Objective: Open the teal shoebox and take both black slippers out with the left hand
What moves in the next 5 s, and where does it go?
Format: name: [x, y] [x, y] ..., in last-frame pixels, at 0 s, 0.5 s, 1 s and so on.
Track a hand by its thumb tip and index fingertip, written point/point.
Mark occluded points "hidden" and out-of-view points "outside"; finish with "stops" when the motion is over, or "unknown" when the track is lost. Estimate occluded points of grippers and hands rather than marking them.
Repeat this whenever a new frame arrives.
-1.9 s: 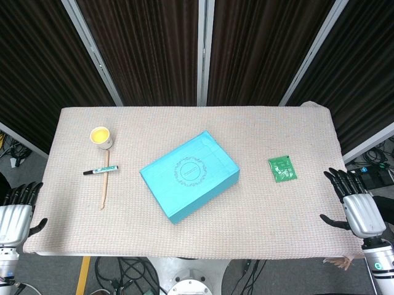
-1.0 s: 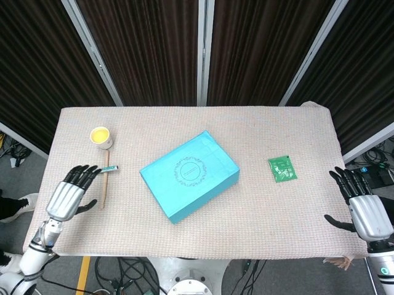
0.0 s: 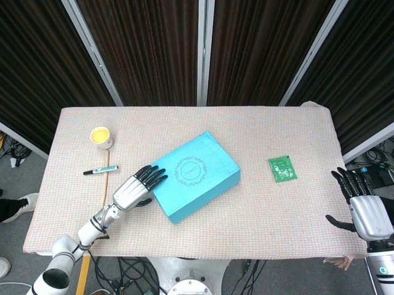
teal shoebox: [191, 176] [192, 176] [194, 176] [195, 175] [193, 173] [185, 158] [180, 151] stops
left robot hand: [151, 199]/[167, 176] [153, 196]/[167, 174] [156, 191]/[166, 175] [155, 187]/[161, 170] [148, 183]/[152, 162] [138, 172]/[143, 160] [126, 166]/[133, 155] [123, 165]/[130, 146] [152, 172]/[160, 149] [166, 183]/[178, 154] [171, 187]/[185, 156]
right robot hand: [326, 216]/[331, 171] [326, 217]/[332, 172] [327, 217]/[332, 172] [327, 217]/[332, 172] [326, 217]/[331, 172] [327, 218]/[333, 173] [329, 218]/[335, 173] [329, 217]/[335, 173] [328, 216]/[333, 171] [331, 215]/[337, 171] [334, 217]/[340, 172]

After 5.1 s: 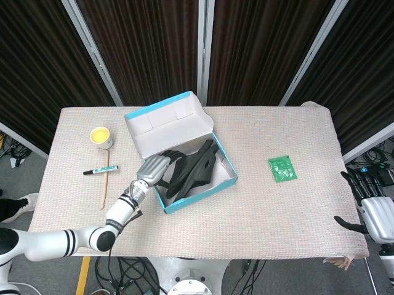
black slipper: [187, 168] [187, 168] [185, 169] [184, 170] [183, 170] [181, 171] [172, 160] [117, 144] [90, 176] [107, 194] [114, 203]
black slipper: [199, 173] [199, 173] [198, 174] [198, 175] [198, 176] [194, 179] stops
left robot hand: [172, 187]/[186, 156] [171, 186]/[186, 158] [171, 186]/[185, 159] [170, 186]/[185, 160] [167, 185]/[185, 159] [164, 178]/[179, 162] [154, 163]/[170, 148] [92, 157]/[108, 135] [67, 187]/[81, 166] [93, 196]/[100, 163] [111, 192]/[115, 152]

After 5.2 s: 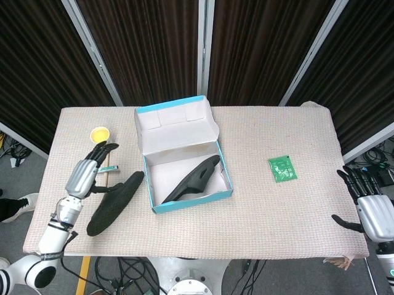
black slipper: [194, 180] [194, 180] [194, 180] [192, 181] [183, 171] [156, 152] [108, 154] [93, 168] [94, 173] stops
green and white marker: [101, 170] [101, 170] [101, 170] [101, 170] [101, 170] [101, 170] [101, 170] [104, 169] [112, 167] [113, 163] [115, 156]
left robot hand: [116, 188]/[118, 146] [166, 190]/[178, 157] [181, 192]/[197, 161] [179, 190]/[195, 165] [169, 177]/[181, 158] [140, 162]/[150, 141] [95, 164]/[102, 144] [84, 176]/[90, 156] [90, 176]/[94, 148] [71, 184]/[67, 141] [35, 203]/[22, 167]
right robot hand: [332, 215]/[337, 170] [334, 213]/[341, 168] [337, 213]/[343, 168] [338, 214]/[346, 169] [339, 214]/[346, 169] [337, 214]/[344, 168] [335, 214]/[341, 169] [336, 215]/[342, 170] [336, 215]/[344, 170] [337, 215]/[345, 170] [328, 215]/[335, 174]

